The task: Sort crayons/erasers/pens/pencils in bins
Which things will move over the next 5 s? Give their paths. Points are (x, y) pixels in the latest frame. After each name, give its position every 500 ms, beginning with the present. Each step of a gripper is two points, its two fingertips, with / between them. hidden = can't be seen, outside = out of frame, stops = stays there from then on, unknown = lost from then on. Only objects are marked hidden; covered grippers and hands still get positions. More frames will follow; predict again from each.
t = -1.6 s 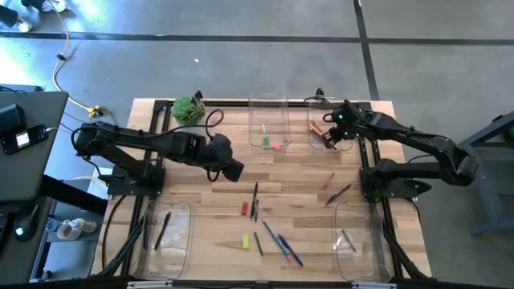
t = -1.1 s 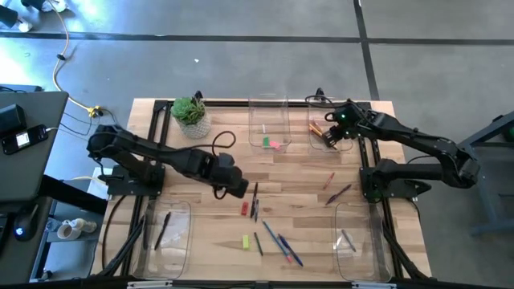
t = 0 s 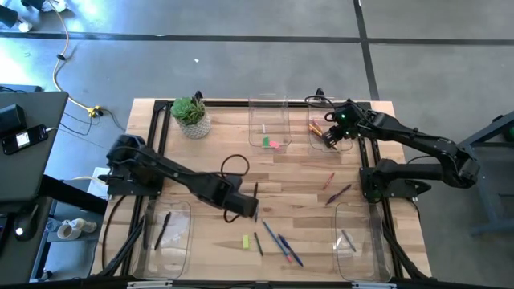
robot's left gripper: (235, 201)/(242, 203) (242, 205)/(248, 208) (242, 206)/(248, 209) (240, 205)/(246, 208) (239, 207)/(245, 210) (241, 206)/(241, 206) (246, 185)/(247, 185) (250, 149)/(250, 149) (257, 121)/(257, 121) (260, 126)/(260, 126) (259, 128)/(260, 129)
robot's right gripper: (329, 131)/(333, 129) (329, 131)/(333, 129) (329, 132)/(333, 129) (329, 132)/(334, 129) (329, 132)/(334, 129) (329, 133)/(333, 130) (327, 135)/(331, 132) (323, 130)/(327, 127) (315, 125)/(319, 123) (311, 131)/(315, 130) (304, 146)/(308, 145)

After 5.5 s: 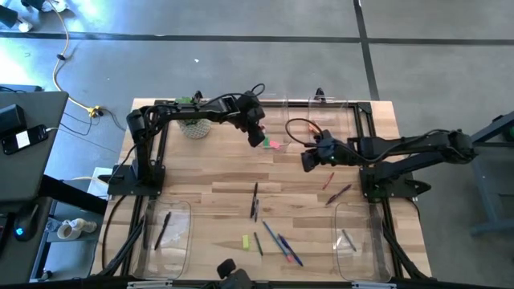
red eraser: (263, 128) hidden (271, 138) stops
robot's left gripper: (259, 130)/(262, 135) (265, 122)/(268, 130) (270, 110)/(271, 119) (260, 117)/(262, 125) (253, 130)/(255, 139) (251, 155)/(255, 163) (247, 164)/(252, 172) (241, 166)/(246, 174) (241, 174)/(244, 183) (235, 167)/(238, 176) (233, 161)/(236, 170)
robot's right gripper: (301, 154)/(305, 152) (302, 143)/(305, 140) (303, 123)/(307, 121) (304, 142)/(307, 139) (318, 166)/(320, 162) (331, 173)/(331, 167) (338, 180)/(337, 175) (334, 185)/(333, 180) (336, 192)/(334, 187) (332, 201)/(329, 196) (325, 199)/(323, 194)

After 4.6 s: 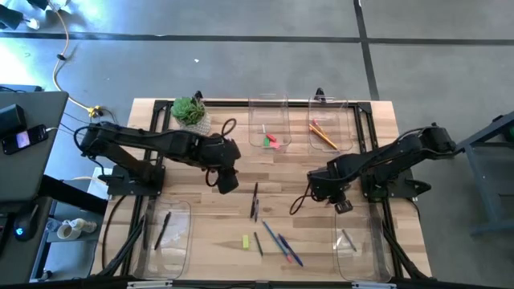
dark purple pen: (338, 194) (338, 194) (338, 194) (338, 194) (338, 194) (338, 194) (338, 194) (340, 195) (336, 197) (333, 199) (329, 201)
robot's left gripper: (234, 162)/(237, 171) (232, 161)/(235, 170) (229, 161)/(232, 170) (228, 161)/(231, 171) (228, 161)/(231, 171) (229, 160)/(231, 170) (229, 160)/(231, 170) (228, 159)/(231, 169) (225, 156)/(227, 166) (211, 153)/(214, 162) (210, 160)/(213, 168)
robot's right gripper: (331, 201)/(328, 196) (322, 200)/(321, 195) (321, 205)/(319, 200) (325, 206)/(323, 197) (327, 206)/(325, 198) (329, 206)/(328, 197) (329, 208)/(328, 199) (329, 203)/(329, 200) (329, 201)/(329, 201) (328, 202)/(328, 202) (325, 202)/(325, 202)

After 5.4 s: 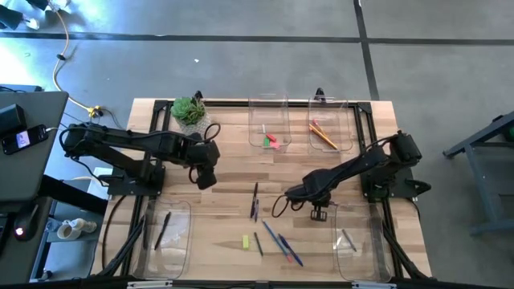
dark purple pen: (326, 201) (323, 201) (315, 192) hidden (282, 161) (280, 158) (277, 154) (274, 151) (268, 151) (250, 161) hidden
robot's left gripper: (210, 159)/(213, 168) (215, 161)/(217, 170) (222, 160)/(224, 168) (232, 160)/(233, 169) (246, 157)/(246, 166) (264, 152)/(266, 160) (274, 149)/(276, 156) (276, 151)/(276, 152) (272, 155)/(272, 156) (251, 168)/(251, 168) (220, 186)/(221, 187)
robot's right gripper: (322, 202)/(322, 202) (314, 198)/(314, 198) (305, 184)/(305, 184) (295, 173)/(295, 173) (283, 155)/(283, 155) (279, 143)/(279, 143) (277, 139)/(277, 139) (277, 137)/(277, 137) (277, 141)/(279, 136) (281, 136)/(285, 129) (284, 132)/(288, 125)

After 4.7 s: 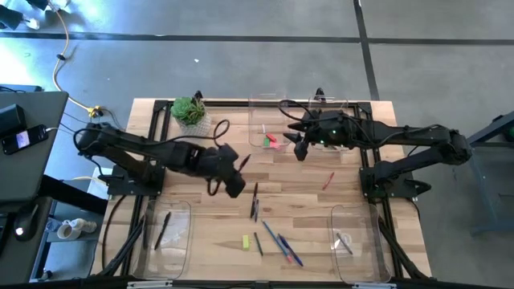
dark purple pen: (240, 167) hidden hidden hidden hidden hidden hidden (172, 238) stops
robot's left gripper: (240, 173)/(240, 174) (209, 197)/(210, 197) (179, 219)/(180, 219) (167, 235)/(168, 235) (166, 239)/(167, 240) (166, 238)/(168, 239) (167, 230)/(169, 231) (184, 195)/(191, 198) (207, 176)/(213, 179) (234, 159)/(240, 162) (251, 139)/(256, 143)
robot's right gripper: (283, 134)/(287, 127) (284, 131)/(289, 124) (285, 131)/(289, 124) (285, 131)/(289, 124) (285, 131)/(289, 124) (285, 131)/(289, 124) (285, 131)/(289, 124) (289, 133)/(293, 126) (303, 144)/(308, 138) (307, 146)/(312, 140) (307, 145)/(312, 139)

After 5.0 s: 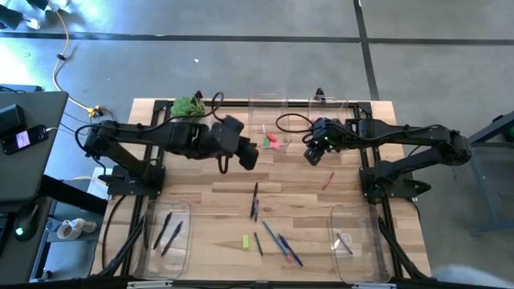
black pen: (254, 200) (254, 200) (254, 200) (254, 200) (253, 200) (252, 199) (251, 198) (246, 197) (237, 197) (230, 197) hidden
robot's left gripper: (251, 139)/(256, 144) (249, 149)/(255, 154) (251, 174)/(257, 178) (250, 187)/(256, 190) (251, 191)/(257, 194) (251, 191)/(256, 195) (253, 191)/(254, 191) (251, 191)/(252, 191) (248, 194)/(248, 195) (233, 192)/(233, 192) (203, 197)/(203, 197)

